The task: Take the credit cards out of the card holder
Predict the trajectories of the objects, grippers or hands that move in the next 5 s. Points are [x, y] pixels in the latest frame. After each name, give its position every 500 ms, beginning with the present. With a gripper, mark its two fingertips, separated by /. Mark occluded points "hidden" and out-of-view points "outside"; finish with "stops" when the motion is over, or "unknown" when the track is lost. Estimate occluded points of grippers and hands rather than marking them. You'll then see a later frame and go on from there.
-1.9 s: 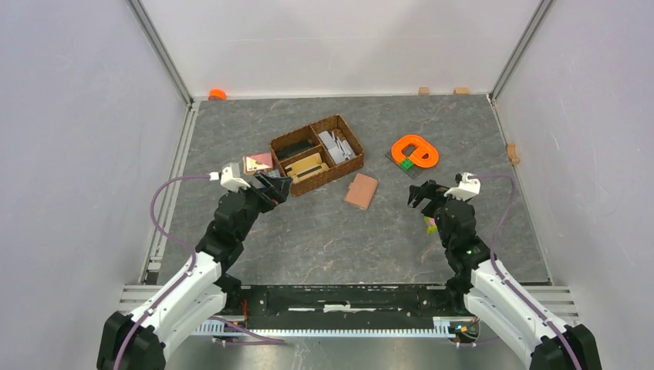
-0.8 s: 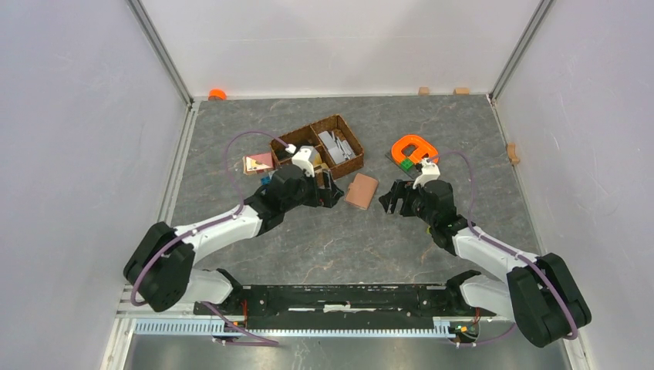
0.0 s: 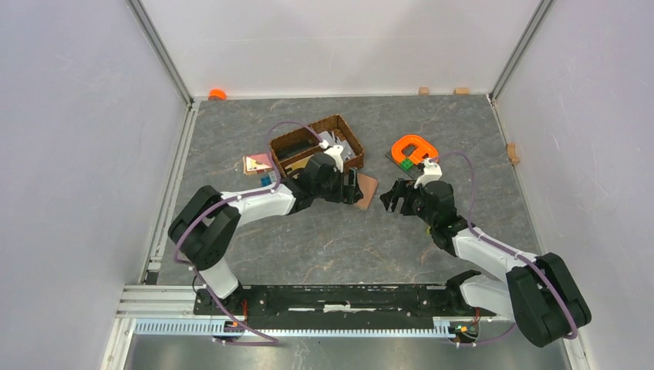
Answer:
robot's left gripper: [342, 192]/[361, 196] [343, 198]/[360, 201] [351, 198]/[351, 198] [346, 196]/[346, 196] [342, 191]/[346, 192] [341, 198]/[350, 199] [355, 207]/[363, 209] [326, 185]/[337, 185] [321, 187]/[333, 186] [315, 184]/[327, 183] [316, 184]/[328, 184]
robot's right gripper: [383, 196]/[404, 196] [384, 195]/[405, 196] [383, 196]/[405, 197] [380, 200]/[400, 200] [378, 204]/[398, 204] [378, 204]/[398, 204] [380, 201]/[400, 201] [374, 200]/[395, 201] [364, 189]/[380, 192] [369, 184]/[370, 184] [375, 190]/[375, 190]

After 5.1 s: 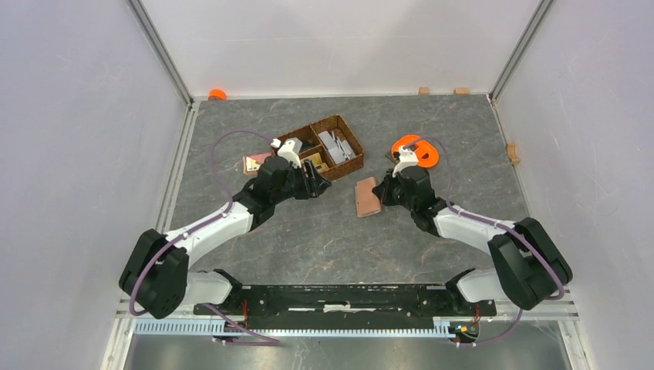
tan leather card holder: [368, 197] [369, 195] [364, 193] [357, 196] [352, 201] [345, 200] [338, 195] hidden hidden [342, 189] [343, 191]
robot's left gripper: [318, 184]/[330, 183] [325, 186]/[337, 187] [331, 182]/[343, 187] [339, 188]/[349, 191] [347, 192]/[347, 192] [338, 193]/[338, 193] [333, 189]/[333, 189] [331, 187]/[331, 187] [324, 185]/[339, 183] [326, 183]/[338, 184] [329, 180]/[338, 185]
robot's right gripper: [375, 189]/[375, 189] [377, 187]/[377, 187] [374, 185]/[374, 185] [367, 187]/[367, 187] [360, 193]/[362, 192] [339, 206]/[358, 188] [326, 217]/[346, 198] [333, 203]/[342, 196] [350, 194]/[350, 194] [353, 194]/[353, 194] [352, 200]/[352, 200]

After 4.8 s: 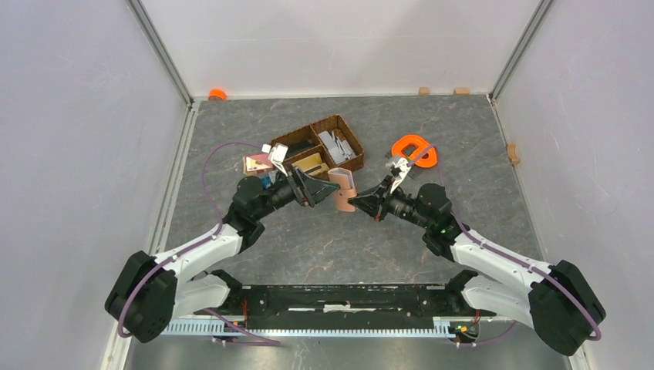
robot's left gripper: [330, 180]/[339, 185] [334, 180]/[340, 186] [340, 187]/[342, 190] [339, 190]/[339, 190] [332, 191]/[333, 192] [333, 190]/[333, 190] [339, 195]/[339, 195] stops
robot's right gripper: [350, 198]/[350, 198] [352, 202]/[352, 202] [351, 203]/[351, 203] [351, 204]/[358, 195] [357, 199]/[375, 184] [344, 203]/[362, 186] [340, 207]/[358, 192] [370, 185]/[379, 182] [340, 206]/[360, 189] [347, 195]/[351, 192] [370, 186]/[383, 182]

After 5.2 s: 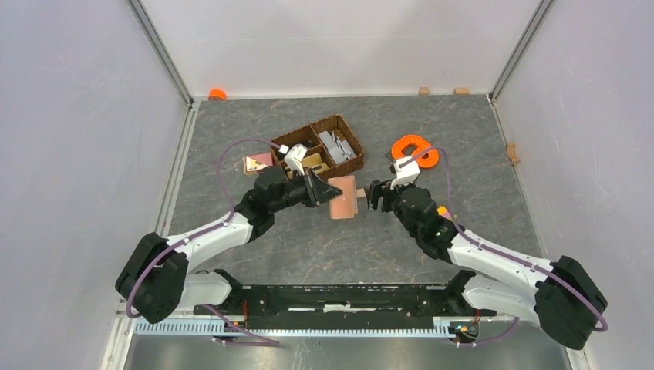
robot's left gripper: [340, 190]/[340, 190] [337, 185]/[337, 185] [340, 185]/[341, 185] [328, 186]/[340, 182] [334, 198]/[345, 194] [334, 197]/[342, 195] [336, 203]/[350, 199] [340, 202]/[354, 199] [340, 199]/[349, 198] stops
robot's right gripper: [366, 187]/[390, 180] [353, 194]/[370, 184] [349, 199]/[351, 196] [355, 200]/[355, 200] [353, 208]/[353, 208] [354, 207]/[354, 207] [353, 207]/[353, 207] [352, 205]/[352, 205] [352, 203]/[352, 203] [351, 202]/[354, 201] [352, 204]/[358, 200]

